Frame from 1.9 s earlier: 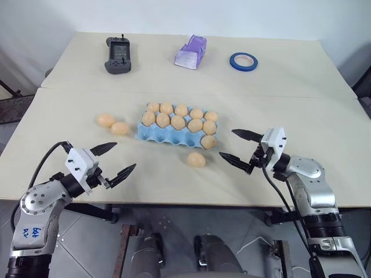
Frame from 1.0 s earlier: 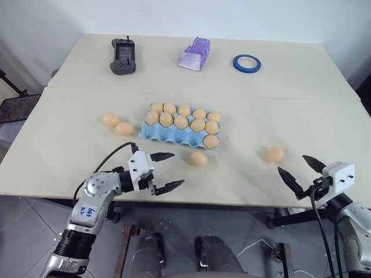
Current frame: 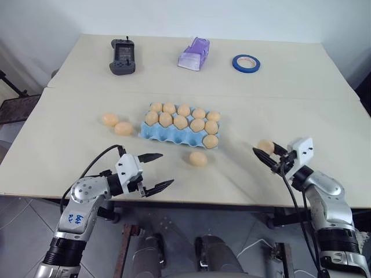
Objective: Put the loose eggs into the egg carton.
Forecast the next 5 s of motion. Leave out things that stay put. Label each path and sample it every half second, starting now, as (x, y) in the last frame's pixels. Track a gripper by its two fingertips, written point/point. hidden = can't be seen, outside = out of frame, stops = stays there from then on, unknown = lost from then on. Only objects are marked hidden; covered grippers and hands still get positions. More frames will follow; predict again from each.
brown egg: (265, 147) (208, 131) (199, 136) (193, 137) (192, 137) (191, 138) (191, 138) (191, 138) (191, 138) (192, 138) (194, 138)
brown egg: (198, 159) (197, 159) (197, 159) (196, 159) (194, 157) (189, 154) (185, 150) (176, 137) (174, 136) (175, 137) (178, 136)
left gripper: (163, 155)/(174, 180) (155, 160)/(168, 184) (152, 160)/(166, 184) (159, 158)/(171, 182) (159, 156)/(172, 181) (149, 158)/(163, 181) (139, 159)/(154, 181) (135, 157)/(152, 179) (136, 155)/(152, 176) (110, 149)/(131, 164) (110, 125)/(132, 135)
right gripper: (270, 142)/(253, 148) (212, 124)/(196, 133) (214, 123)/(198, 139) (237, 139)/(221, 157) (239, 147)/(225, 165) (215, 145)/(200, 160) (190, 142)/(176, 155) (179, 122)/(165, 139) (207, 137)/(197, 161) (213, 147)/(206, 173) (207, 143)/(201, 171)

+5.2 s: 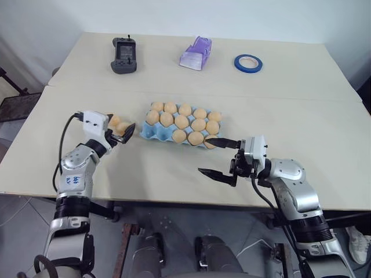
brown egg: (195, 138) (198, 137) (201, 138) stops
brown egg: (179, 136) (182, 136) (185, 136) stops
brown egg: (123, 129) (128, 132) (138, 145) (151, 160) (165, 173) (179, 186) (178, 170) (165, 142) (171, 133) stops
left gripper: (113, 114)/(135, 123) (129, 122)/(144, 129) (154, 119)/(166, 128) (177, 122)/(188, 136) (185, 143)/(193, 162) (192, 164)/(197, 187) (182, 160)/(188, 175) (163, 136)/(175, 146) (155, 122)/(171, 138) (110, 129)/(130, 142) (108, 123)/(128, 131)
right gripper: (205, 140)/(198, 169) (206, 138)/(197, 166) (207, 136)/(197, 163) (208, 135)/(198, 161) (210, 136)/(201, 162) (212, 136)/(203, 162) (217, 136)/(206, 162) (218, 136)/(207, 162) (215, 134)/(205, 160) (210, 136)/(200, 163) (209, 135)/(199, 161)

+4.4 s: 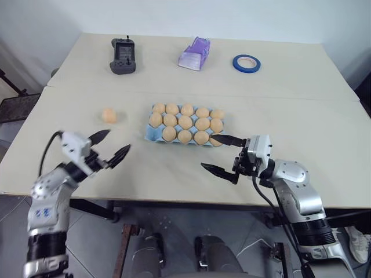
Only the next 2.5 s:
brown egg: (109, 116) (110, 115) (111, 115) (111, 114) (131, 122) (150, 130)
left gripper: (110, 130)/(131, 144) (108, 124)/(128, 133) (106, 119)/(125, 123) (104, 113)/(122, 113) (125, 116)/(140, 126) (145, 120)/(159, 139)
right gripper: (210, 136)/(201, 163) (209, 135)/(199, 162) (208, 134)/(197, 160) (207, 134)/(196, 159) stops

